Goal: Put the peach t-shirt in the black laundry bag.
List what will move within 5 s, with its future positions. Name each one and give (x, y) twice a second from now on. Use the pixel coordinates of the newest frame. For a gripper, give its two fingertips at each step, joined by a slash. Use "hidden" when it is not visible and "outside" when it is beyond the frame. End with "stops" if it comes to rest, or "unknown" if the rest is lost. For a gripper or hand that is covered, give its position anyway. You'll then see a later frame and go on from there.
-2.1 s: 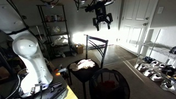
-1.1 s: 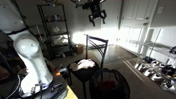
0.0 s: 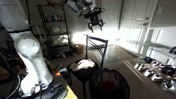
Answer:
gripper: (102, 31)/(94, 33) (102, 29)/(94, 32) (96, 32)/(89, 34) (92, 39)/(85, 41) (91, 44)/(84, 44) (90, 45)/(84, 45) (90, 45)/(84, 45) (88, 50)/(82, 50) (87, 56)/(82, 55) (88, 58)/(83, 56) (88, 62)/(84, 60)

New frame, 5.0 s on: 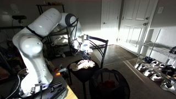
peach t-shirt: (83, 65) (83, 65) (83, 65) (83, 64) (85, 63) (87, 61) (89, 60) (92, 61) (93, 61) (93, 61) (95, 62)
gripper: (88, 62)/(84, 60) (87, 65)/(84, 63) (87, 63)/(85, 63) (86, 62)/(85, 62) (86, 57)/(85, 57) (85, 55)/(85, 55) (91, 54)/(91, 53) (93, 54)/(93, 54) (91, 54)/(91, 54) (91, 54)/(91, 54) (96, 55)/(95, 55)

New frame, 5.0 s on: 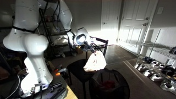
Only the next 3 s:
peach t-shirt: (95, 62) (100, 62) (106, 62) (107, 62) (108, 63) (108, 64) (109, 66)
gripper: (96, 55)/(95, 55) (100, 56)/(100, 56) (106, 56)/(106, 56) (107, 54)/(106, 54) (108, 54)/(108, 53) (110, 53)/(110, 53) (107, 53)/(107, 52)

